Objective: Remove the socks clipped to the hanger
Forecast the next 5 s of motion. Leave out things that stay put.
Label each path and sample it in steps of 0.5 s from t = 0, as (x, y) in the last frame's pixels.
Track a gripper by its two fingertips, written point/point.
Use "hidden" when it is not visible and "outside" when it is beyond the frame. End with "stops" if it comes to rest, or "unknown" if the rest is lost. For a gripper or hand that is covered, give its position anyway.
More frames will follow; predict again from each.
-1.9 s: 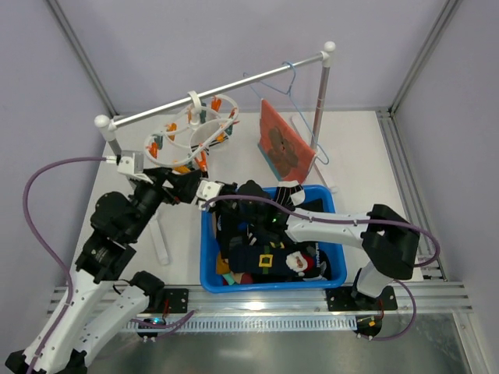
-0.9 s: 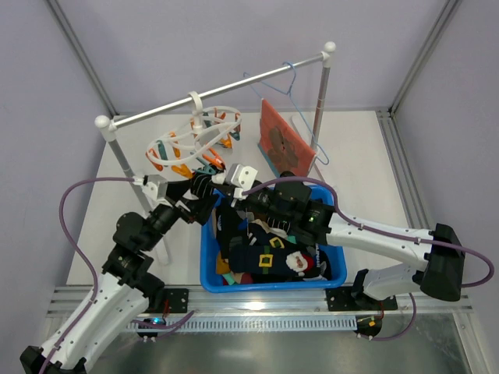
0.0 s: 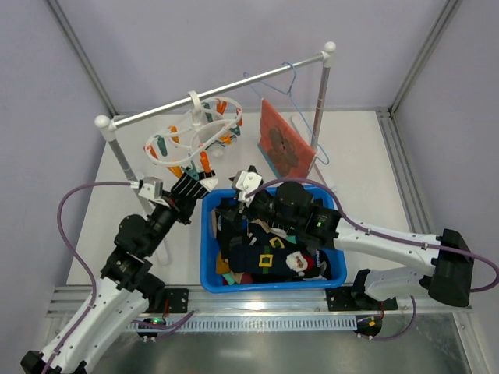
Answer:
black striped sock: (193, 189) (192, 190) (191, 191) (193, 197) (197, 205) (206, 208) (230, 222) (248, 237) (221, 221) (202, 207) (207, 208)
white sock with black stripes: (218, 143) (217, 142) (215, 141) (203, 142) (195, 139) (198, 143) (199, 142) (201, 150) (198, 146) (197, 143) (203, 148)
white sock with black stripes: (228, 136) hidden hidden (207, 139) (207, 136) (211, 139) (211, 138) (215, 148) (213, 145) (212, 142) (220, 144)
white round clip hanger: (193, 133) (194, 135) (193, 136) (183, 140) (178, 140) stops
robot's left gripper: (198, 190)/(198, 190) (198, 197)/(198, 197) (198, 197)/(198, 198) (198, 198)/(198, 198) (203, 203)/(203, 203) (212, 209)/(213, 210) (240, 226)/(240, 226) (235, 227)/(254, 244) (187, 216)/(218, 219) (166, 216)/(196, 211) (174, 205)/(203, 203)
robot's right gripper: (217, 208)/(230, 178) (206, 181)/(211, 151) (197, 184)/(196, 157) (191, 167)/(191, 162) (190, 167)/(191, 154) (217, 181)/(228, 154) (254, 184)/(272, 162) (274, 188)/(296, 169) (276, 188)/(298, 169) (274, 191)/(295, 171) (272, 193)/(293, 173)

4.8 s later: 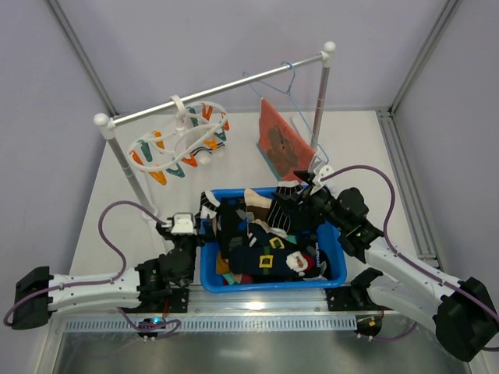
black striped sock: (207, 208) (208, 207) (208, 207) (207, 204) (208, 201) (231, 211) (261, 234) (269, 239) stops
robot's left gripper: (176, 213)/(207, 213) (187, 203)/(215, 205) (195, 209)/(219, 212) (202, 209)/(208, 210) (205, 203)/(205, 203) (227, 211)/(227, 211) (273, 232)/(274, 234) (227, 213)/(253, 230) (157, 210)/(184, 205) (145, 195)/(173, 185) (136, 195)/(160, 180)
robot's right gripper: (273, 192)/(294, 172) (273, 193)/(293, 172) (274, 194)/(295, 173) (274, 195)/(295, 175) (274, 195)/(294, 175) (282, 187)/(306, 172) (300, 174)/(329, 165) (301, 174)/(330, 166) (297, 176)/(325, 166) (295, 177)/(322, 166) (293, 178)/(320, 166)

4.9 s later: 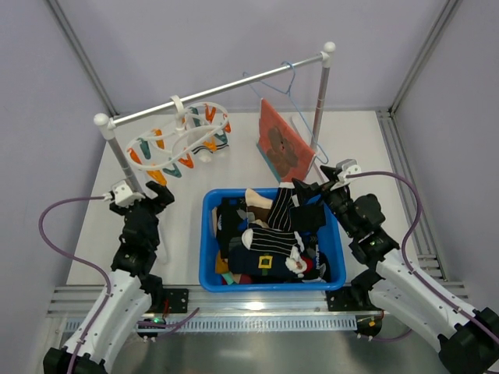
white sock with black stripes: (202, 149) (200, 143) (180, 113) (190, 104) (210, 105) (233, 104) (229, 106) (218, 120) (214, 117) (215, 118) (220, 117)
white sock with black stripes: (219, 145) (218, 140) (197, 111) (202, 104) (221, 105) (240, 103) (237, 104) (229, 116) (227, 112) (231, 116) (234, 116)
white round clip hanger: (179, 138) (178, 130) (149, 93) (166, 98) (189, 96) (197, 94) stops
white drying rack: (216, 132) (218, 125) (203, 92) (215, 98) (236, 102) (242, 103) stops
orange bear towel: (285, 144) (284, 143) (266, 122) (259, 114) (292, 133) (299, 132) (297, 131) (296, 131) stops
blue wire hanger: (288, 109) (290, 108) (262, 77) (264, 81) (297, 93) (305, 95) stops
robot's left gripper: (136, 195)/(161, 181) (136, 184)/(151, 172) (130, 152)/(134, 149) (134, 142)/(139, 140) (156, 139)/(161, 138) (157, 140)/(169, 140) (122, 135)/(150, 126) (126, 161)/(151, 149) (133, 162)/(159, 153) (147, 156)/(171, 157) (154, 156)/(176, 157)
robot's right gripper: (294, 178)/(321, 166) (293, 179)/(319, 167) (291, 180)/(317, 167) (287, 181)/(312, 170) (290, 177)/(316, 166) (291, 176)/(317, 165) (266, 172)/(288, 153) (218, 138)/(240, 125) (223, 139)/(245, 129) (251, 129)/(275, 118) (239, 115)/(257, 105)

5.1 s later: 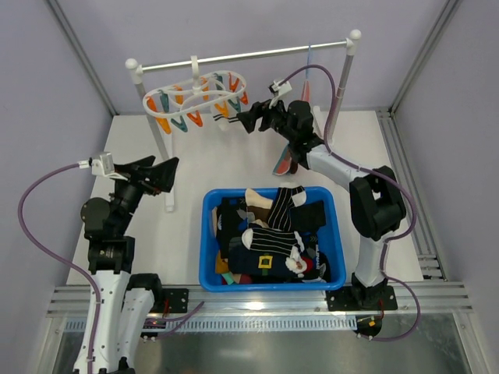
white sock with black stripes: (221, 117) (217, 117) (197, 120) (236, 115) (265, 113) (267, 123) (269, 118) (261, 118) (261, 118) (261, 117) (264, 122)
white sock with black stripes: (234, 116) (233, 115) (205, 118) (235, 114) (256, 113) (259, 124) (261, 121) (250, 122) (250, 122) (249, 122) (250, 127)
white round clip hanger: (195, 96) (194, 96) (191, 99) (213, 95) (226, 91) (225, 90) (222, 90) (217, 90) stops
robot's left gripper: (154, 156)/(176, 157) (156, 156)/(177, 157) (156, 155)/(177, 156) (157, 156)/(178, 157) (164, 156)/(184, 157) (173, 157)/(194, 158) stops
robot's right gripper: (238, 116)/(255, 106) (229, 98)/(242, 89) (224, 102)/(226, 100) (246, 111)/(249, 109) (246, 126)/(249, 123) (240, 139)/(265, 121) (254, 142)/(278, 132) (255, 123)/(265, 117) (246, 126)/(256, 116) (244, 115)/(254, 107) (252, 109)/(253, 108)

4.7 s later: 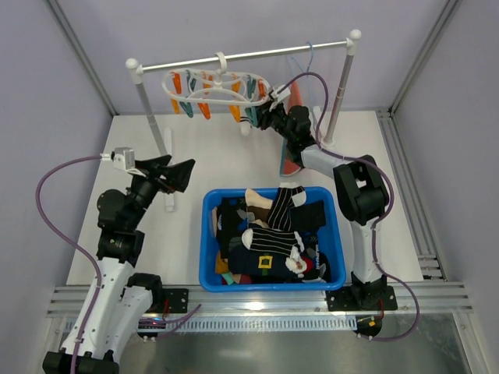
white sock with black stripes: (261, 117) (265, 124) (273, 131) (262, 152) (252, 163) (249, 167) (246, 169) (239, 168) (234, 170) (232, 170) (228, 172)
white sock with black stripes: (246, 121) (252, 129) (259, 138) (249, 157) (239, 169) (235, 172) (232, 172) (225, 171) (220, 172) (218, 173) (213, 173)
white round clip hanger: (217, 90) (218, 93) (227, 90) (229, 94) (227, 97) (225, 102) stops
robot's left gripper: (170, 155)/(192, 159) (170, 155)/(192, 159) (173, 156)/(194, 161) (188, 162)/(210, 168) (218, 176)/(237, 189) (229, 176)/(248, 191) (241, 180)/(251, 188) (238, 179)/(239, 179) (231, 183)/(231, 183) (227, 184)/(228, 185) (222, 182)/(228, 185)
robot's right gripper: (247, 110)/(252, 107) (255, 116)/(256, 115) (266, 128)/(267, 127) (254, 153)/(255, 153) (243, 166)/(244, 165) (238, 172)/(239, 171) (233, 179)/(235, 177) (246, 196)/(264, 171) (246, 188)/(261, 166) (239, 176)/(251, 152) (235, 166)/(236, 165)

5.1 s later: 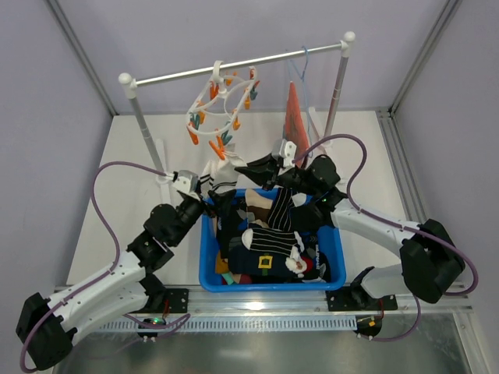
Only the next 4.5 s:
white sock with black stripes: (227, 173) (227, 175) (227, 175) (225, 174) (223, 174) (220, 187) (261, 196) (291, 204) (298, 209) (301, 210)
white sock with black stripes: (211, 173) (260, 142) (248, 149) (235, 153) (232, 153) (232, 152) (225, 155) (222, 156) stops
robot's left gripper: (210, 179)/(234, 189) (190, 170)/(217, 175) (201, 147)/(230, 148) (202, 150)/(228, 150) (211, 147)/(231, 147) (216, 141)/(221, 140) (207, 142)/(213, 142) (200, 142)/(205, 141) stops
robot's right gripper: (235, 167)/(236, 166) (230, 179)/(230, 177) (221, 180)/(222, 179) (220, 179)/(220, 178) (218, 182)/(219, 180) (217, 187)/(218, 186) (278, 178)/(279, 177) (304, 200)/(305, 200) (289, 221)/(312, 206) (286, 216)/(310, 196)

